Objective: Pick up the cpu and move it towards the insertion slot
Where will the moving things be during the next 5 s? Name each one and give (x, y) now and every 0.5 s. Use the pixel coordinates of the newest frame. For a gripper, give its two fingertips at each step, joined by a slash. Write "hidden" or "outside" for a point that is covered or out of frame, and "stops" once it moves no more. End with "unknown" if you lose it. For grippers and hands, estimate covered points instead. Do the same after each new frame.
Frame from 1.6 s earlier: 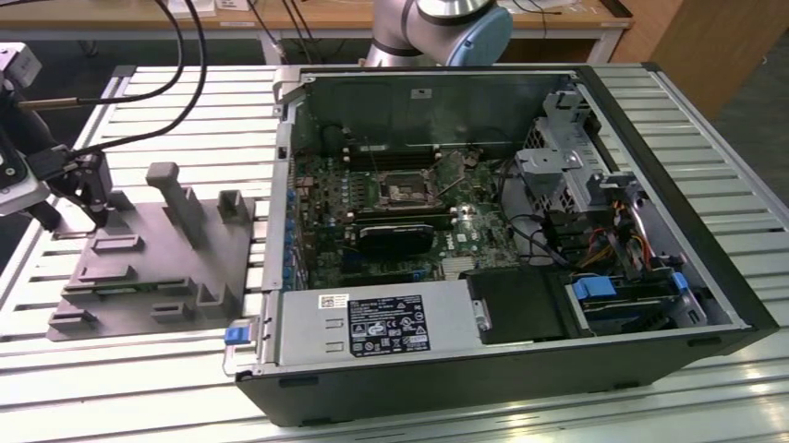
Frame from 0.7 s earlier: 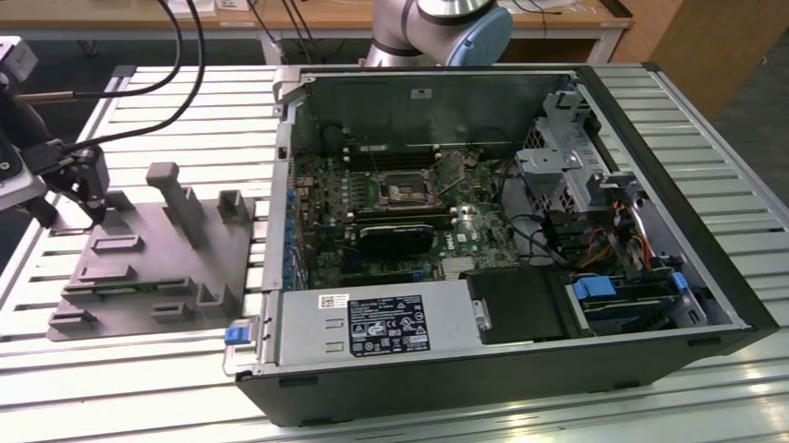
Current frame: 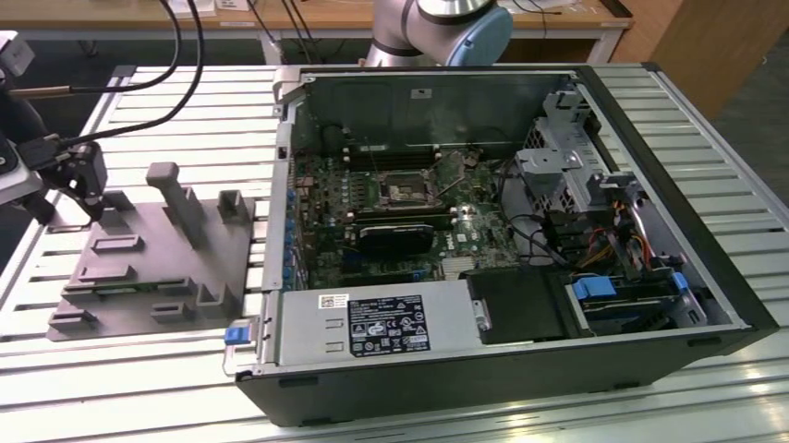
silver square CPU: (69, 210) (68, 209) (66, 207) (65, 205) (63, 203) (62, 201) (61, 200) (59, 198) (57, 196) (55, 193) (52, 190)
gripper: (97, 216)/(55, 219) (96, 215)/(54, 217) (94, 213)/(52, 215) (93, 211)/(50, 213) (91, 209)/(48, 211) (89, 207)/(46, 209) (88, 204)/(44, 207) (86, 202)/(42, 205) (84, 200)/(40, 203) (82, 198)/(38, 200) (80, 195)/(36, 197)

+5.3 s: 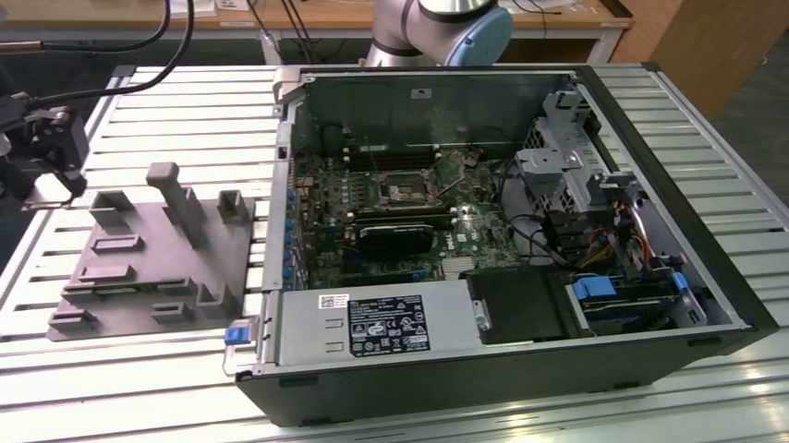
silver square CPU: (51, 188) (48, 186) (45, 183) (43, 181) (40, 178) (38, 175) (35, 172) (32, 169) (29, 166) (26, 162) (23, 159)
gripper: (79, 193)/(34, 195) (77, 190)/(32, 193) (75, 187)/(29, 190) (73, 185)/(27, 187) (70, 182)/(24, 184) (68, 179)/(21, 181) (65, 176)/(19, 178) (63, 173)/(16, 175) (60, 170)/(13, 172) (58, 166)/(10, 168) (55, 163)/(7, 165)

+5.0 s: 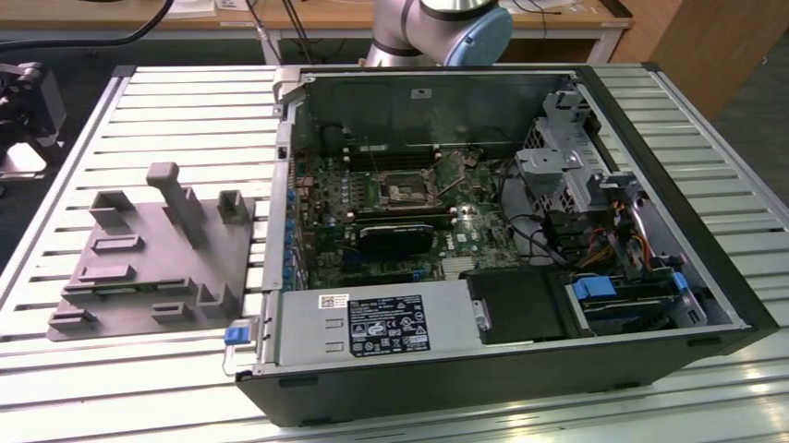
silver square CPU: (23, 159) (20, 156) (17, 152) (14, 148) (11, 144) (6, 135) (2, 127) (0, 118) hidden hidden hidden
gripper: (55, 163)/(7, 165) (53, 160)/(4, 162) (50, 157)/(1, 159) (47, 153)/outside (44, 148)/outside (38, 140)/outside (31, 130)/outside (25, 122)/outside (18, 113)/outside (11, 104)/outside (5, 96)/outside

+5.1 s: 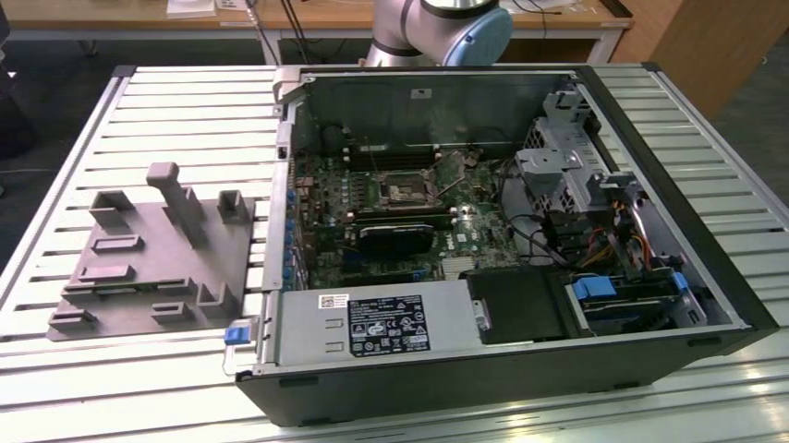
gripper: (4, 94)/outside outside outside outside outside outside outside outside outside outside outside

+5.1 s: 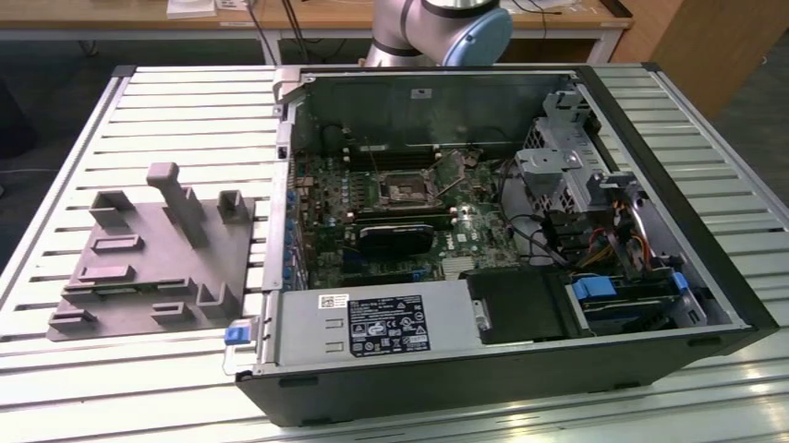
silver square CPU: hidden hidden hidden hidden hidden (4, 2) (12, 3) (22, 4) (32, 5) (42, 6) (53, 7)
gripper: outside outside outside (2, 7)/outside (19, 9)/outside (36, 10)/outside (49, 11)/outside (60, 12)/outside (69, 13)/(5, 12) (78, 14)/(14, 13) (87, 15)/(24, 14)

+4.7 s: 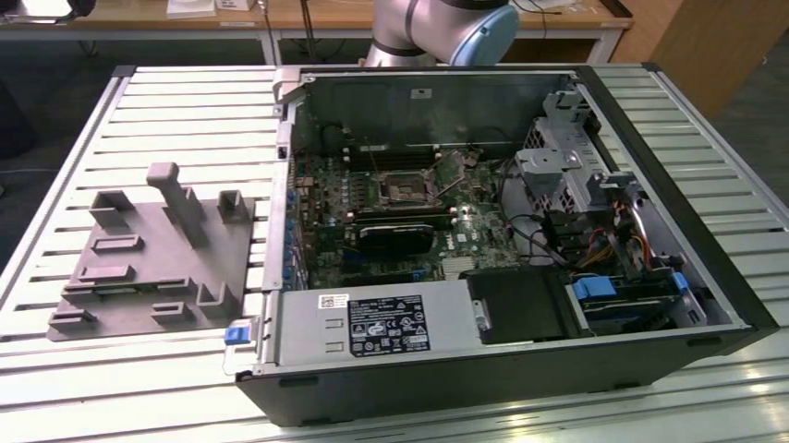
silver square CPU: (46, 6) (59, 8) (72, 10) (85, 12) (96, 15) (106, 20) (114, 21) (121, 23) (127, 25) (133, 26) (137, 27)
gripper: (81, 14)/(18, 14) (92, 15)/(29, 15) (108, 16)/(45, 16) (122, 19)/(60, 18) (132, 25)/(71, 25) (140, 29)/(80, 28) (149, 30)/(89, 30) (154, 32)/(95, 32) (160, 33)/(101, 33) (167, 35)/(108, 35) (173, 36)/(115, 36)

